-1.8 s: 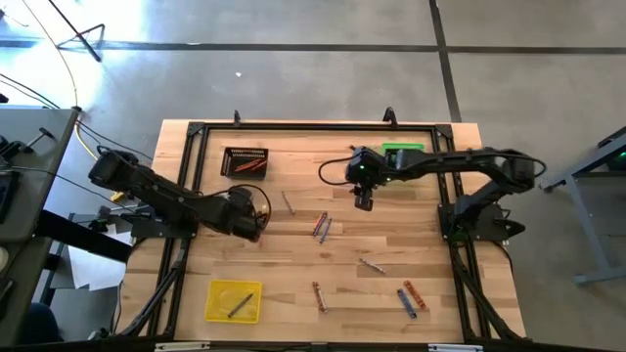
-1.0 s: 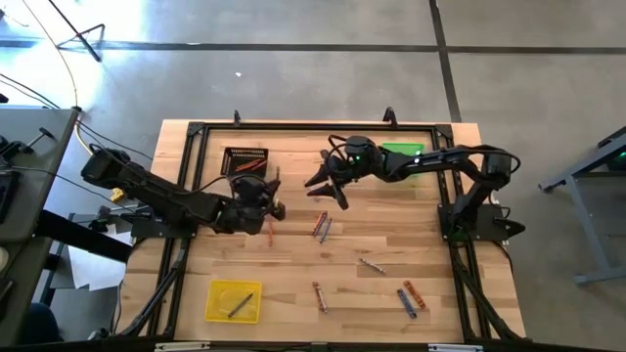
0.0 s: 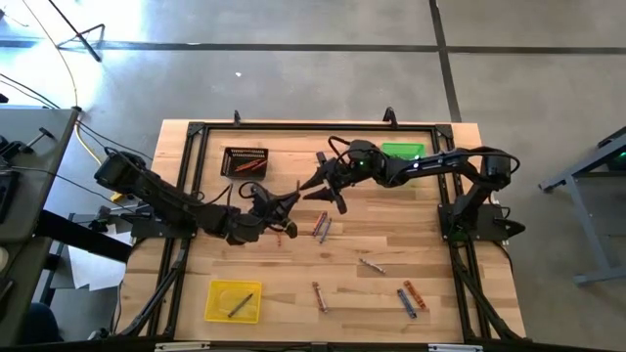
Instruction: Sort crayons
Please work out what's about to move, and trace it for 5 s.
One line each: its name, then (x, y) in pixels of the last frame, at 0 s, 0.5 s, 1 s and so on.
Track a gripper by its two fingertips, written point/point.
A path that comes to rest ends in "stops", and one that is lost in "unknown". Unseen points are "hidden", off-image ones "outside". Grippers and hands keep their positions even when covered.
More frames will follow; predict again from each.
gray crayon: (297, 191) (298, 191) (298, 192) (298, 191) (310, 185) (335, 176) stops
robot's left gripper: (299, 194)/(299, 194) (301, 195)/(301, 195) (302, 195)/(302, 195) (302, 194)/(302, 194) (301, 193)/(305, 197) (301, 195)/(306, 201) (299, 201)/(304, 207) (299, 200)/(304, 207) (298, 200)/(304, 207) (298, 199)/(304, 206) (298, 194)/(303, 201)
robot's right gripper: (303, 199)/(300, 191) (301, 195)/(299, 187) (300, 200)/(297, 192) (296, 191)/(296, 191) (298, 180)/(298, 180) (358, 139)/(358, 139) (398, 143)/(398, 143) (397, 149)/(398, 148) (381, 155)/(385, 151) (352, 171)/(356, 166) (343, 176)/(347, 171)

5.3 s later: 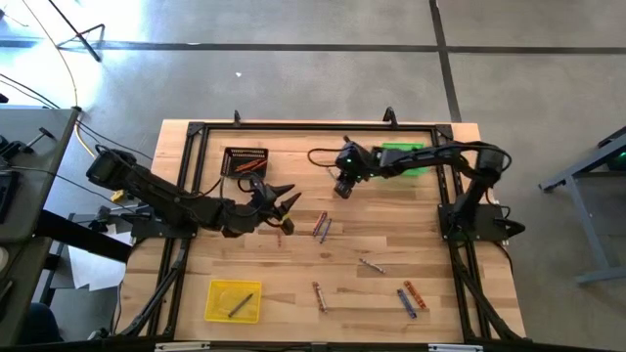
gray crayon: (335, 176) (334, 176) (333, 176) (336, 166) (340, 155) (373, 148) hidden (396, 162) hidden hidden hidden
robot's left gripper: (295, 186)/(301, 193) (290, 183)/(296, 190) (290, 183)/(295, 190) (290, 183)/(295, 190) (287, 186)/(293, 193) (286, 193)/(291, 200) (286, 192)/(291, 198) (286, 192)/(291, 198) (286, 192)/(291, 198) (286, 192)/(291, 199) (292, 216)/(297, 221)
robot's right gripper: (337, 179)/(341, 173) (333, 180)/(337, 175) (335, 178)/(335, 177) (337, 176)/(337, 176) (344, 158)/(344, 157) (375, 150)/(375, 150) (399, 155)/(400, 155) (401, 158)/(403, 157) (392, 163)/(396, 160) (374, 191)/(376, 187) (370, 199)/(372, 195)

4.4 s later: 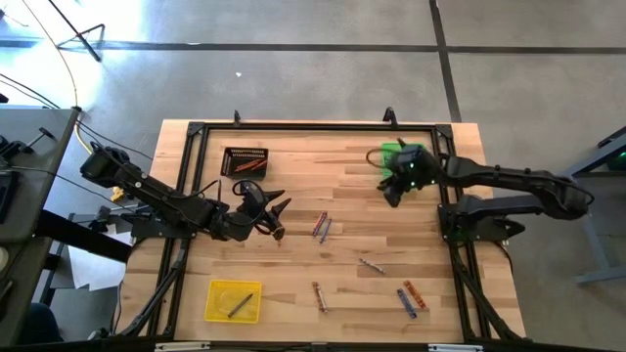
robot's left gripper: (286, 192)/(291, 198) (291, 211)/(296, 216) (287, 223)/(292, 227) (276, 219)/(283, 222) (279, 234)/(285, 238) (274, 233)/(277, 236) (278, 232)/(278, 232) (273, 191)/(273, 191) (256, 155)/(256, 155) (234, 163)/(234, 163) (233, 162)/(234, 163)
robot's right gripper: (378, 188)/(380, 184) (370, 198)/(372, 194) (371, 199)/(372, 194) (371, 198)/(372, 193) (371, 195)/(373, 190) stops

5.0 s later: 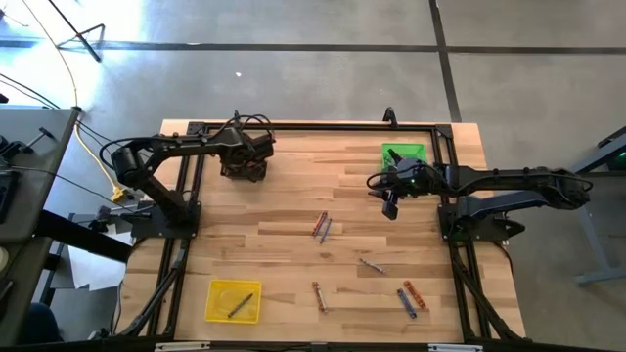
robot's left gripper: (233, 162)/(234, 163) (242, 163)/(246, 166) (298, 183)/(301, 187) (325, 220)/(327, 225) (333, 222)/(336, 227) (327, 221)/(330, 226) (330, 223)/(332, 228) (330, 229)/(332, 234) (327, 233)/(330, 238) (328, 232)/(330, 237) (328, 224)/(330, 229)

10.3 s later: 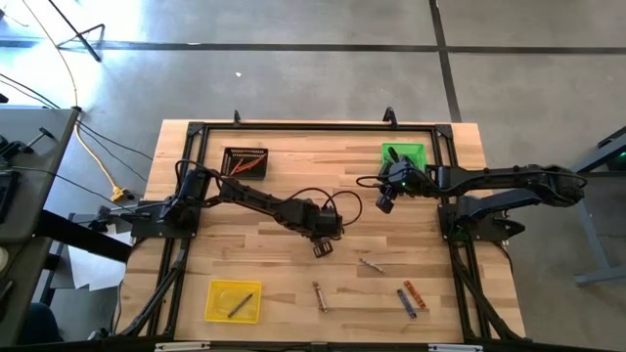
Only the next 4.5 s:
robot's left gripper: (320, 229)/(320, 229) (320, 222)/(320, 222) (270, 270)/(270, 270) (240, 301)/(240, 301) (236, 303)/(236, 303) (232, 304)/(232, 304) (232, 303)/(235, 305) (235, 299)/(239, 303) (292, 258)/(295, 263) (328, 231)/(330, 236)

